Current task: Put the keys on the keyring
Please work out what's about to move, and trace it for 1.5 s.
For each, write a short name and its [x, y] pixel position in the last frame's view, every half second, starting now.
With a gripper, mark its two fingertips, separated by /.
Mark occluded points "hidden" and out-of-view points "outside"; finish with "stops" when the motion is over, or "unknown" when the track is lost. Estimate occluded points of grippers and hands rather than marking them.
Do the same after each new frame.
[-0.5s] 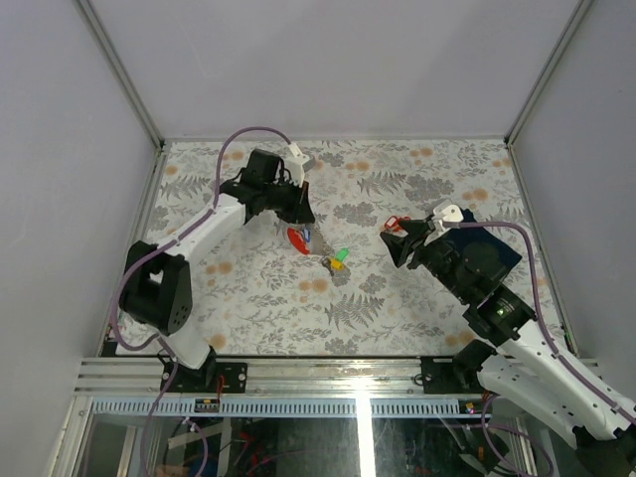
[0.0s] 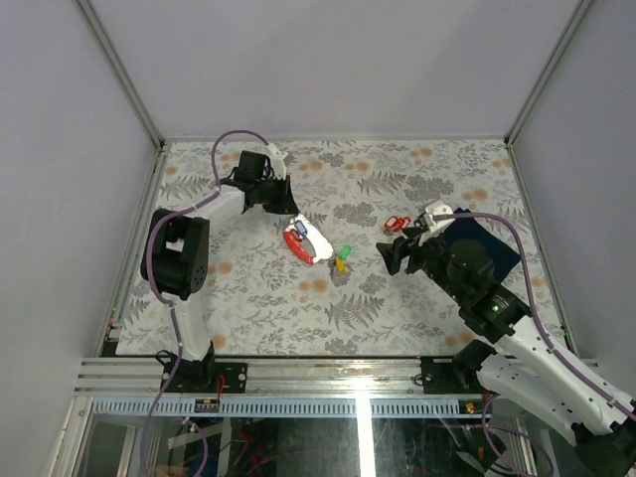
robot's left gripper: [295, 208]/[295, 208] [261, 187]/[282, 184] [225, 187]/[254, 178] [206, 204]/[242, 203]
robot's right gripper: [378, 244]/[403, 230] [372, 256]/[402, 239] [364, 240]/[395, 226] [416, 214]/[450, 209]

